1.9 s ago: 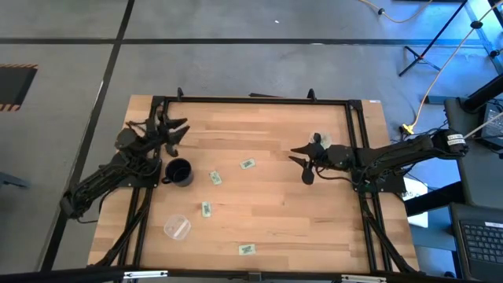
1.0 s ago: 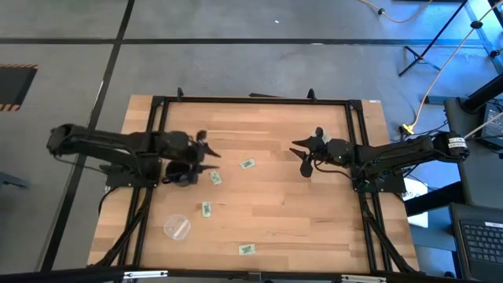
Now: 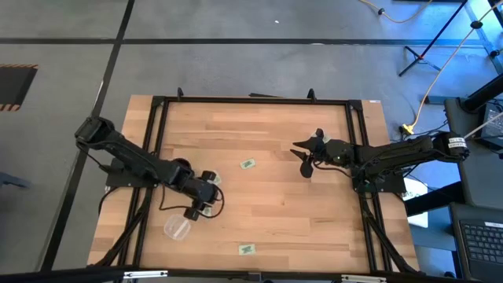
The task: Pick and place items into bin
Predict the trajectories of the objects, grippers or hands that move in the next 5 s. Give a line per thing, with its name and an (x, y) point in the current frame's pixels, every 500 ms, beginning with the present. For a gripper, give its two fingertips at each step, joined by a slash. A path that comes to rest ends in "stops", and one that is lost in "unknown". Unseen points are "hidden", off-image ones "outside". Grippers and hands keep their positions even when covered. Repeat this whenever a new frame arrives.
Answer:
small green packet: (206, 209) (206, 209) (206, 209) (206, 209) (206, 208) (200, 213) (192, 219) (185, 224) hidden hidden hidden
robot's left gripper: (215, 199)/(212, 206) (212, 201)/(210, 207) (211, 201)/(209, 206) (210, 202)/(209, 205) (209, 204)/(209, 204) (214, 203)/(214, 203) (198, 214)/(198, 214) (189, 221)/(189, 221) (182, 221)/(182, 221) (184, 218)/(184, 219) (183, 220)/(183, 224)

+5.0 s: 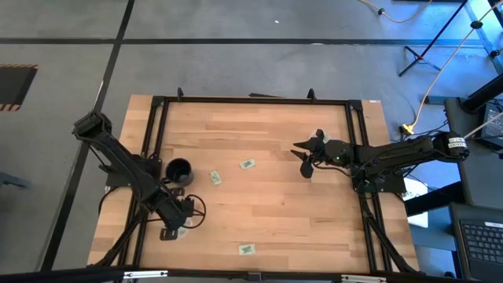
robot's left gripper: (183, 220)/(183, 224) (205, 198)/(205, 202) (217, 175)/(218, 183) (219, 179)/(219, 186) (216, 180)/(216, 187) (216, 181)/(216, 186) (215, 184)/(215, 185) (215, 185)/(215, 186) (216, 187)/(216, 187) (194, 215)/(194, 215) (185, 224)/(185, 224)

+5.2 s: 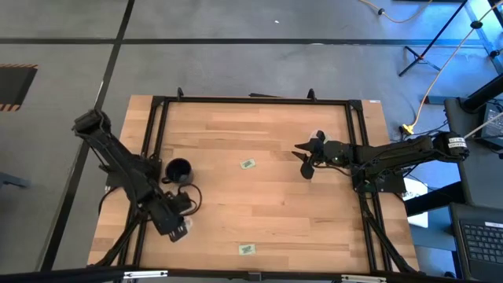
robot's left gripper: (185, 224)/(185, 224) (183, 224)/(183, 224) (182, 222)/(184, 225) (191, 209)/(192, 213) (211, 170)/(212, 175) (237, 162)/(236, 170) (243, 160)/(243, 165) (245, 164)/(245, 170) (245, 167)/(244, 171) (244, 169)/(244, 171) (241, 169)/(241, 169)

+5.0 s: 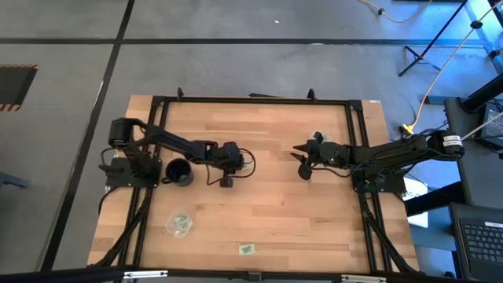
small green packet: (244, 164) (231, 163) (216, 188) (201, 214) (186, 222) (183, 227) stops
robot's left gripper: (241, 169)/(241, 169) (231, 168)/(231, 169) (215, 191)/(215, 192) (200, 216)/(200, 216) (183, 222)/(183, 222) (180, 227)/(180, 227) (179, 225)/(181, 228) (174, 227)/(176, 231) (198, 201)/(199, 205) (237, 200)/(235, 207) (255, 213)/(252, 220)

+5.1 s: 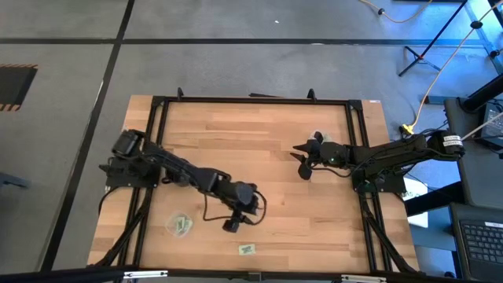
small green packet: (247, 249) (247, 249) (247, 249) (247, 249) (246, 248) (245, 247) (244, 246) (243, 245) (236, 241) (224, 233) (204, 223)
robot's left gripper: (256, 216)/(253, 223) (256, 234)/(253, 240) (257, 243)/(254, 248) (258, 243)/(254, 248) (255, 244)/(252, 249) (252, 240)/(249, 244) (251, 240)/(250, 243) (251, 242)/(251, 242) (244, 238)/(244, 238) (234, 229)/(234, 229) (212, 215)/(212, 215)

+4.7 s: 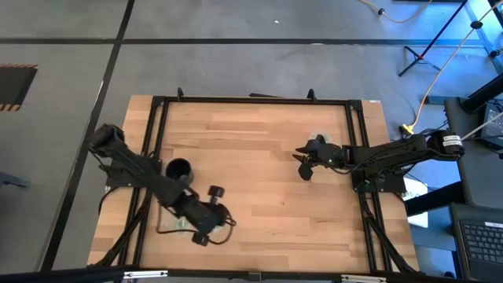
small green packet: (215, 228) (196, 219) (186, 221) (183, 224) (180, 224) stops
robot's left gripper: (225, 220)/(225, 220) (204, 213)/(204, 213) (190, 216)/(190, 216) (186, 221)/(186, 221) (185, 221)/(185, 221) (184, 221)/(184, 224) (190, 201)/(190, 203) (191, 158)/(191, 158) (183, 146)/(183, 147) (192, 147)/(192, 147) (181, 126)/(181, 127)
robot's right gripper: (293, 155)/(296, 150) (293, 155)/(296, 150) (293, 155)/(296, 150) (293, 155)/(296, 150) (293, 155)/(296, 150) (293, 155)/(296, 150) (289, 152)/(292, 147) (302, 141)/(305, 135) (320, 142)/(322, 135) (327, 140)/(329, 134) (329, 137)/(331, 131)

